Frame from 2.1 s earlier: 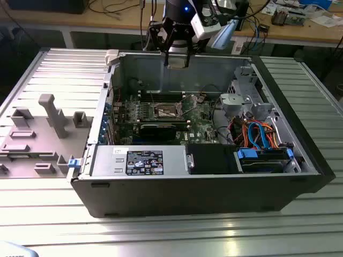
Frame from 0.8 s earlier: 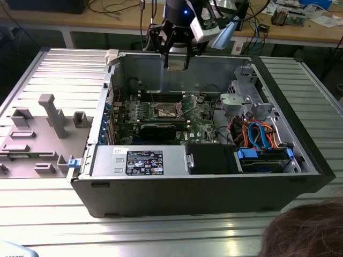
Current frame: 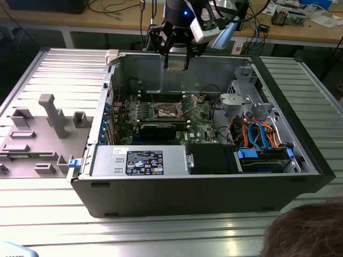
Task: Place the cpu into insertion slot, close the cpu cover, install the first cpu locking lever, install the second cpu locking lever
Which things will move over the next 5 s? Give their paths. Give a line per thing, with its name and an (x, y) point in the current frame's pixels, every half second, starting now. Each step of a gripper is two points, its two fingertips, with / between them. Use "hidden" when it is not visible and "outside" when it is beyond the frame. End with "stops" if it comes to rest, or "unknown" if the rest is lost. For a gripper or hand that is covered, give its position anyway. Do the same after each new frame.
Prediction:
silver square CPU: (176, 66) (176, 66) (176, 66) (176, 69) (175, 71) (175, 73) stops
gripper: (184, 68)/(167, 67) (184, 69)/(167, 68) (184, 69)/(167, 68) (184, 69)/(167, 68) (183, 73)/(167, 72) (183, 75)/(167, 74) stops

